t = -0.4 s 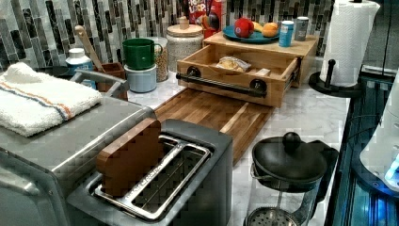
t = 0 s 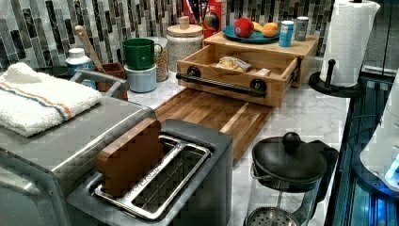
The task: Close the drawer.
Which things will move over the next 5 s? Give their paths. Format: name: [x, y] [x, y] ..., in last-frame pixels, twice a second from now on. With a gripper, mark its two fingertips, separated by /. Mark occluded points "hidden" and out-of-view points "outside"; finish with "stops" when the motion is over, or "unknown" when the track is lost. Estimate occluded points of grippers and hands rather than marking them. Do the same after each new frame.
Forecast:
wooden drawer with black handle: [238, 74] [238, 74] [238, 74] [238, 74] [238, 74] [239, 73] [240, 72] [242, 71] [244, 68] [251, 63] [257, 57]
black robot gripper: [171, 22]/[199, 22] [176, 36]/[205, 34] [182, 50]/[210, 45] [190, 66]/[212, 61] [201, 83]/[213, 80] [211, 96]/[214, 94] [214, 92]/[217, 90] [217, 88]/[220, 86] [222, 83]/[224, 82] [230, 77]/[232, 76] [236, 68]/[238, 67]

